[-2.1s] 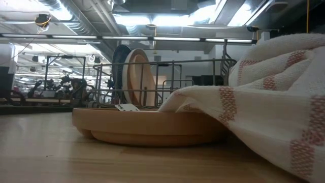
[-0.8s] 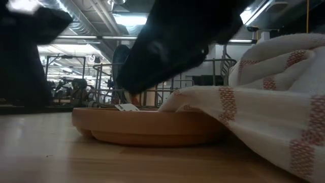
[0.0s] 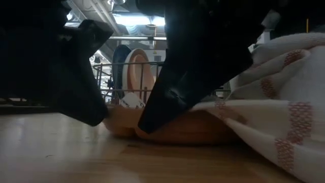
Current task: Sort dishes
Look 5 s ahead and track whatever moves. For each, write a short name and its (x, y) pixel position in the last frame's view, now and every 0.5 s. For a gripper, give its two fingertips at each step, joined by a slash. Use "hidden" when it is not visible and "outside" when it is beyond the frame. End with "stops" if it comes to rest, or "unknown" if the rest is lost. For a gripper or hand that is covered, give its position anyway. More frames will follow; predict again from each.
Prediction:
peach divided plate: (173, 124) (170, 122) (141, 97) (108, 33) (104, 14) (99, 9) hidden hidden (73, 3) (90, 6) hidden
white towel with red stripes: (277, 104) (274, 108) (255, 101) (236, 70) (223, 83) (216, 84) (202, 95) (183, 98) (171, 101) (173, 109) (173, 109)
robot's left gripper: (103, 116)/(99, 119) (85, 116)/(80, 119) outside outside outside (57, 54)/(55, 55) outside outside outside outside outside
robot's right gripper: (138, 125)/(144, 121) (144, 131)/(147, 131) (113, 90)/(114, 90) (65, 3)/(67, 5) outside outside outside outside outside outside outside

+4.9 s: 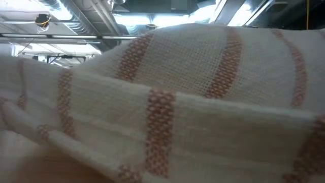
robot's right gripper: outside outside (143, 15)/(143, 16) (150, 41)/(150, 41) (154, 59)/(154, 59) (151, 57)/(152, 57) (154, 68)/(155, 68) (155, 71)/(157, 73) (153, 70)/(159, 74) (156, 58)/(161, 64) (171, 28)/(174, 34)

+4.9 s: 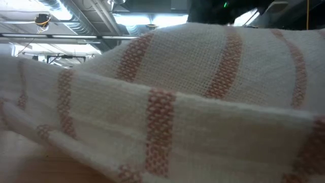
robot's left gripper: outside outside (65, 9)/(64, 8) (69, 45)/(69, 45) (80, 49)/(81, 49) (104, 41)/(105, 40) (92, 44)/(91, 43) (85, 25)/(85, 24) (86, 35)/(86, 34) (86, 45)/(86, 44) (86, 45)/(86, 44)
robot's right gripper: (170, 45)/(174, 50) outside outside (259, 48)/(255, 49) (264, 38)/(256, 40) (271, 19)/(262, 20) (271, 20)/(264, 21) (273, 20)/(267, 21) (274, 36)/(266, 35) (273, 58)/(265, 55) (273, 58)/(265, 55)

